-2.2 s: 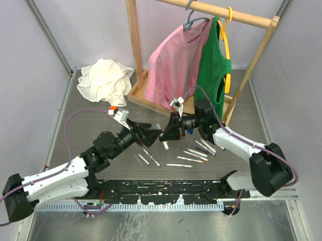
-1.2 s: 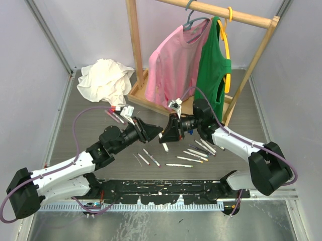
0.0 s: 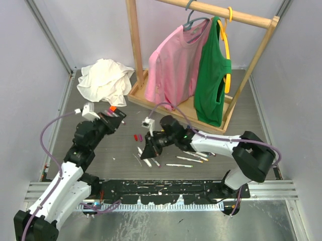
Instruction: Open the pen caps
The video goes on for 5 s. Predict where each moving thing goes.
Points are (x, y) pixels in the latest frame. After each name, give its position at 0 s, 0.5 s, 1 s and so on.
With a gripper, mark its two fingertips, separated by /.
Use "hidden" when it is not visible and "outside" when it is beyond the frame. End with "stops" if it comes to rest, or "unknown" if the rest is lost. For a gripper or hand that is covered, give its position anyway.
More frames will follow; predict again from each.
white marker: (144, 157) (138, 163) (141, 162) stops
translucent grey pen cap: hidden hidden hidden hidden (124, 146) (126, 144) (130, 140) stops
robot's left gripper: (120, 117)/(121, 117) (117, 145)/(118, 144) (118, 147)/(119, 146) (119, 146)/(119, 145) (121, 144)/(122, 144) (126, 141)/(127, 141) (130, 141)/(132, 140) (125, 140)/(129, 137) (113, 122)/(123, 117) (111, 117)/(117, 113) (112, 120)/(116, 118)
robot's right gripper: (141, 158)/(142, 157) (136, 162)/(138, 160) (139, 162)/(141, 161) (138, 162)/(142, 159) (135, 160)/(140, 156) (146, 140)/(147, 136) (148, 142)/(149, 137) stops

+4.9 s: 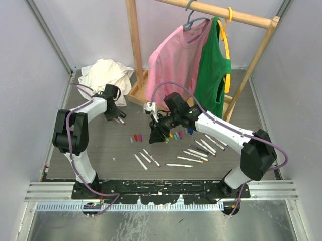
pink highlighter pen: (112, 116) (112, 117) (108, 120) (125, 120) (139, 127) (153, 134) (156, 134) (156, 134) (157, 134) (157, 135) (157, 137)
translucent pink pen cap: hidden hidden hidden (122, 111) (137, 118) (152, 125) (154, 125) (154, 125) (154, 125) (154, 126) (154, 128)
robot's left gripper: (112, 119)/(116, 117) (113, 120)/(114, 119) (108, 123)/(109, 123) (127, 124)/(127, 124) (145, 133)/(145, 133) (155, 139)/(155, 139) (160, 139)/(160, 139) (159, 137)/(160, 138) (145, 132)/(153, 141) (147, 126)/(157, 130) (150, 125)/(156, 126)
robot's right gripper: (149, 142)/(150, 137) (150, 143)/(150, 138) (150, 143)/(150, 138) (156, 135)/(157, 129) (159, 133)/(158, 126) (159, 134)/(158, 126) (156, 135)/(156, 130) (155, 135)/(155, 134) (155, 136)/(155, 134) (155, 137)/(155, 136) (155, 139)/(154, 137)

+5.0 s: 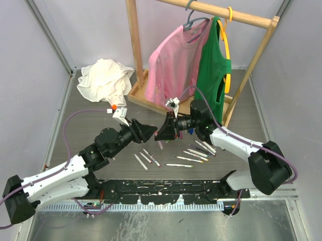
pink highlighter pen: (157, 137) (155, 134) (151, 130) (143, 128) (138, 129) (140, 134) (147, 142) (153, 136) (156, 134) stops
translucent pink pen cap: (154, 128) (151, 126) (146, 123) (137, 122) (131, 124) (132, 128) (138, 138) (145, 131) (148, 128) stops
robot's left gripper: (150, 126)/(156, 126) (156, 126)/(157, 126) (144, 118)/(145, 118) (132, 119)/(133, 119) (126, 120)/(127, 119) (107, 104)/(107, 104) (106, 109)/(108, 105) (133, 127)/(135, 127) (148, 125)/(152, 124) (150, 120)/(152, 119) (152, 121)/(153, 120)
robot's right gripper: (154, 139)/(154, 137) (154, 139)/(154, 138) (147, 130)/(148, 129) (138, 131)/(138, 130) (134, 132)/(135, 131) (139, 148)/(140, 148) (145, 150)/(145, 149) (152, 134)/(153, 133) stops

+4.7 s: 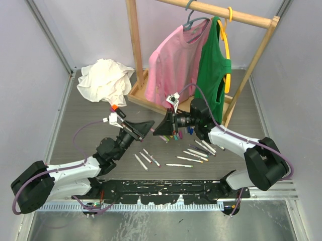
pink highlighter pen: (156, 134) (156, 134) (156, 134) (156, 133) (156, 133) (155, 135) (150, 141) (140, 156) (139, 162) (137, 164) (136, 165)
robot's left gripper: (151, 121)/(153, 120) (152, 121)/(152, 121) (152, 121)/(153, 121) (152, 121)/(155, 121) (152, 121)/(154, 121) (138, 102)/(138, 102) (117, 95)/(118, 95) (115, 139)/(116, 138) (118, 150)/(119, 149) (119, 148)/(120, 147) (121, 146)/(123, 145)
robot's right gripper: (153, 133)/(153, 132) (153, 133)/(153, 132) (152, 139)/(153, 135) (152, 139)/(152, 139) (152, 137)/(152, 136) (149, 133)/(149, 132) (148, 147)/(148, 146) (134, 163)/(135, 162) (138, 166)/(139, 165) (135, 167)/(139, 163) (134, 167)/(140, 162)

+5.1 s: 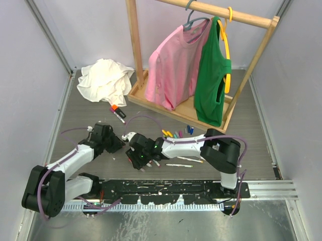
translucent pink pen cap: hidden (129, 147) (134, 151) stops
white marker with magenta end: (119, 116) (119, 116) (119, 116) (119, 116) (121, 115) (123, 114) (139, 116) (155, 120) (161, 122) (163, 124) (159, 129)
magenta pen cap: (112, 110) (112, 110) hidden hidden hidden (121, 103) (136, 105) (154, 108) (161, 110) (162, 113) (156, 118)
robot's left gripper: (121, 147)/(124, 144) (116, 141)/(125, 135) (117, 122)/(125, 118) (118, 123)/(124, 120) (120, 122)/(120, 122) (116, 125)/(117, 125) (143, 126)/(143, 126) (158, 131)/(158, 131) (164, 132)/(164, 132) (155, 127)/(164, 137) (153, 117)/(159, 123)
robot's right gripper: (135, 166)/(140, 161) (135, 148)/(140, 142) (148, 141)/(149, 136) (148, 142)/(149, 137) (148, 143)/(150, 138) (149, 142)/(150, 137) (159, 129)/(161, 121) (160, 129)/(160, 121) (160, 126)/(160, 124) (160, 127)/(160, 127) (156, 134)/(156, 133)

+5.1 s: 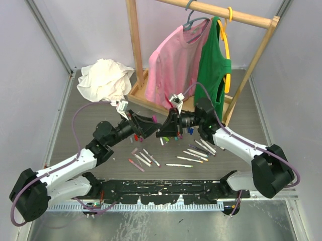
white marker with magenta end: (158, 131) (158, 131) (158, 132) (153, 133) (152, 138) (152, 140) (149, 145) (145, 149) (138, 156) (129, 162) (127, 165)
magenta pen cap: (154, 119) (155, 120) (154, 119) (143, 104) (135, 98) (133, 115) (129, 126) (126, 138) (124, 144) (125, 143) hidden
robot's left gripper: (156, 120)/(161, 124) (156, 119)/(158, 122) (158, 119)/(158, 119) (134, 87)/(135, 87) (135, 88)/(135, 88) (132, 123)/(133, 123) (121, 146)/(122, 146) (121, 144)/(123, 142) (117, 142)/(122, 138) (86, 140)/(93, 133) (77, 148)/(84, 141)
robot's right gripper: (156, 135)/(156, 134) (156, 136)/(156, 134) (156, 137)/(155, 136) (151, 140)/(150, 139) (151, 141)/(151, 140) (149, 146)/(149, 145) (146, 154)/(146, 153) (144, 155)/(144, 154) (139, 159)/(140, 159) (126, 166)/(127, 166) (125, 165)/(126, 164)

